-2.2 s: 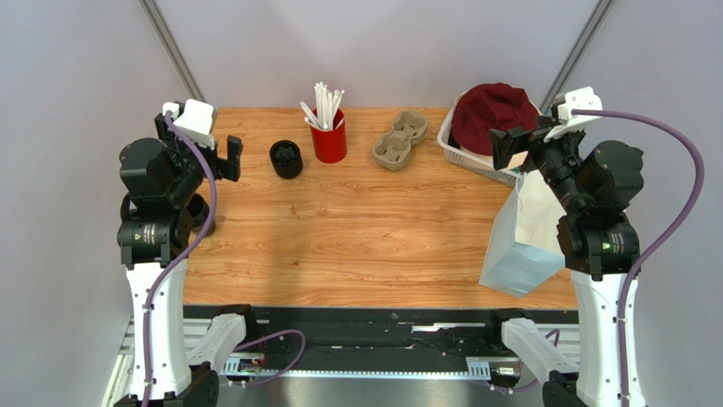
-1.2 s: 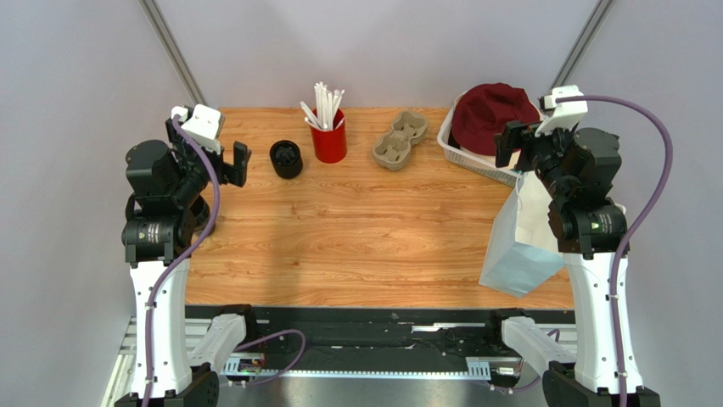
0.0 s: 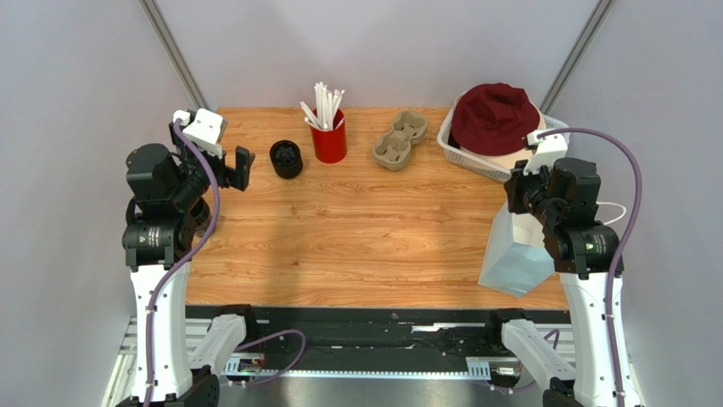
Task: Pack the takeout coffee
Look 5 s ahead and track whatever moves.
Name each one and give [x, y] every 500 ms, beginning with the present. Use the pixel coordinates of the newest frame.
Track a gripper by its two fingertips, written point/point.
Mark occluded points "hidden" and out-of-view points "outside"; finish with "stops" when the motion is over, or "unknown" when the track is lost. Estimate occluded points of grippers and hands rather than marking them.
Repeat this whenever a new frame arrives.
white paper bag with handles: [524, 233] [474, 229] [400, 215] [344, 222] [321, 233] [305, 237] [291, 239] [278, 240] [265, 241] stops
robot's left gripper: [215, 138]/[253, 153] [216, 138]/[254, 153] [217, 138]/[254, 154] [207, 138]/[247, 153] [208, 139]/[247, 154] [208, 139]/[247, 154] [194, 139]/[235, 150] [185, 136]/[228, 146] [191, 143]/[233, 157] [189, 154]/[230, 168] [164, 166]/[210, 178]
robot's right gripper: [506, 184]/[506, 184] [452, 176]/[452, 176] [359, 172]/[359, 172] [298, 210]/[298, 210] [284, 196]/[287, 190] [271, 201]/[281, 179] [257, 213]/[265, 193] [257, 211]/[273, 175] [302, 179]/[325, 156] [304, 179]/[322, 167] [291, 193]/[305, 185]

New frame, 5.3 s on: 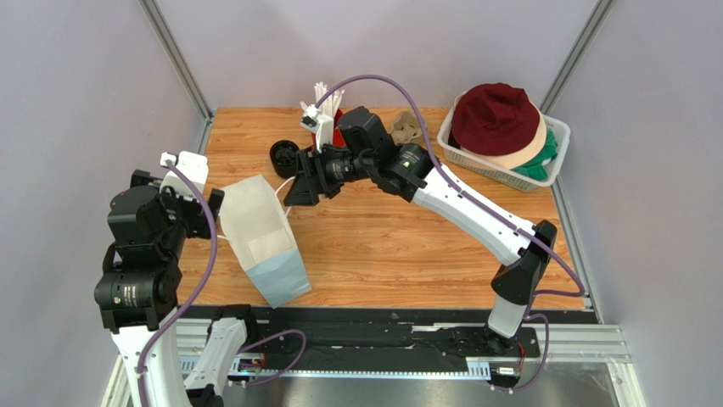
white paper bag with handles: [264, 241] [264, 241] [264, 241] [264, 239] [270, 223] [286, 207] [296, 195] stops
robot's left gripper: [157, 193]/[203, 204] [133, 202]/[185, 205] [175, 216]/[213, 220] [201, 207]/[204, 207] [218, 183]/[218, 183] [240, 155]/[240, 155] [255, 139]/[255, 139] [262, 133]/[266, 135] [247, 130]/[276, 148] [237, 158]/[269, 179] [233, 174]/[265, 193]
robot's right gripper: [286, 201]/[298, 193] [283, 199]/[296, 191] [285, 197]/[296, 190] [290, 189]/[293, 187] [296, 177]/[297, 177] [309, 175]/[310, 175] [321, 167]/[321, 167] [311, 177]/[335, 160] [399, 114]/[433, 96] [403, 125]/[425, 108] [401, 137]/[418, 120]

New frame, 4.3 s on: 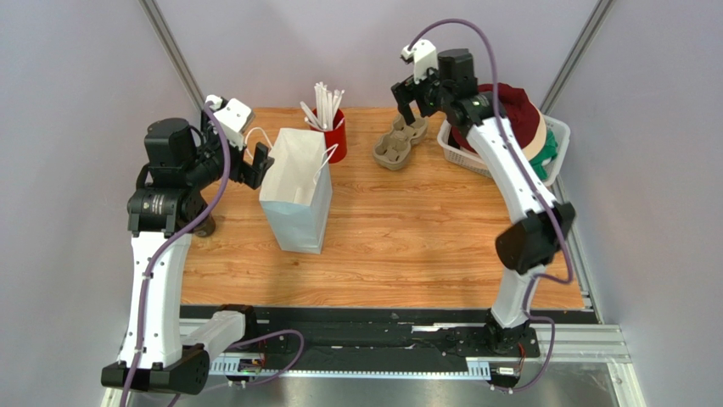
robot's left gripper: [242, 137]/[273, 158] [235, 170]/[267, 192] [230, 173]/[263, 192] stops
robot's right gripper: [402, 108]/[430, 90] [406, 133]/[425, 116] [398, 140]/[413, 123] [397, 144]/[409, 130] [398, 140]/[404, 133] [398, 139]/[404, 133] [399, 140]/[405, 134] [401, 138]/[407, 133] stops

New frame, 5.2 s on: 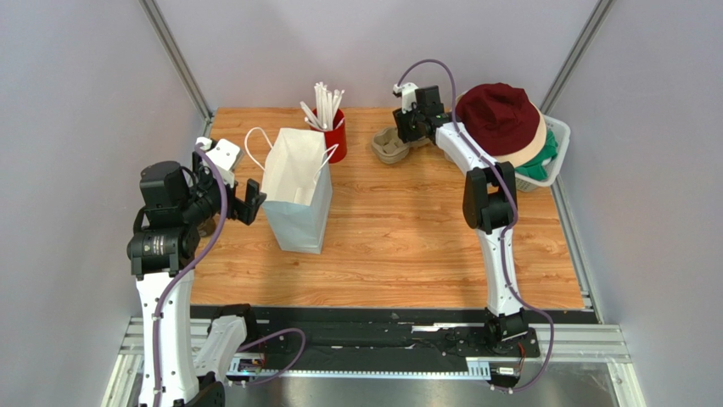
robot's right gripper: [401, 136]/[410, 131] [403, 134]/[408, 131] [404, 126]/[410, 124] [403, 130]/[408, 127] [404, 132]/[409, 130] [403, 128]/[409, 125] [395, 134]/[401, 131] [393, 138]/[399, 135] [389, 140]/[405, 132] [386, 139]/[401, 130] [390, 145]/[401, 138]

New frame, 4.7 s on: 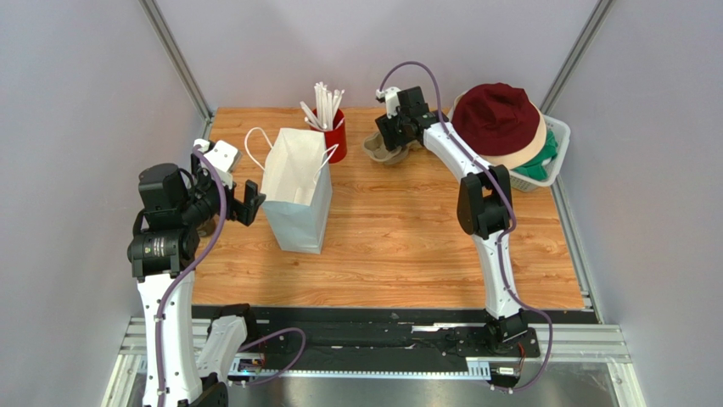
brown pulp cup carrier: [399, 140] [399, 137] [399, 133] [391, 101] [331, 119] [300, 145] [295, 161] [296, 172] [296, 184] [298, 189] [302, 191]
robot's left gripper: [232, 177]/[264, 194] [232, 177]/[264, 195] [233, 175]/[264, 192] [216, 143]/[251, 163] [225, 141]/[257, 158] [235, 149]/[257, 160] [248, 155]/[258, 161] [258, 166]/[261, 168] [258, 171]/[258, 171] [252, 166]/[261, 171] [249, 159]/[265, 168]
robot's right gripper: [388, 144]/[402, 136] [392, 144]/[399, 140] [396, 139]/[400, 136] [402, 89]/[409, 84] [329, 110]/[335, 102] [299, 149]/[302, 141] [298, 159]/[300, 151] [298, 174]/[300, 166] [298, 185]/[300, 178] [299, 188]/[301, 180] [303, 194]/[305, 188]

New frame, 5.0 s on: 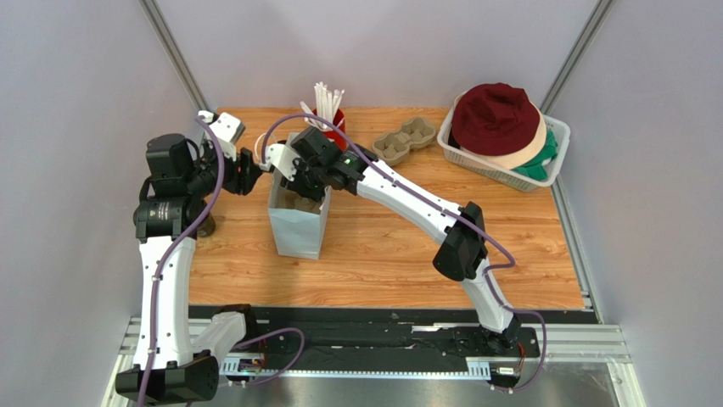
robot's left gripper: [249, 159]/[266, 168] [240, 152]/[262, 164] [245, 136]/[267, 147] [256, 141]/[257, 141] [241, 137]/[241, 137] [238, 137]/[238, 137] [239, 137]/[239, 137] [243, 139]/[243, 139] stops
robot's right gripper: [303, 194]/[305, 188] [306, 195]/[308, 189] [309, 200]/[311, 194] [310, 201]/[312, 194] [312, 201]/[314, 195] [313, 202]/[314, 196] [316, 209]/[318, 203] [319, 212]/[320, 206] [323, 218]/[325, 212] [325, 222]/[328, 207] [321, 223]/[326, 197]

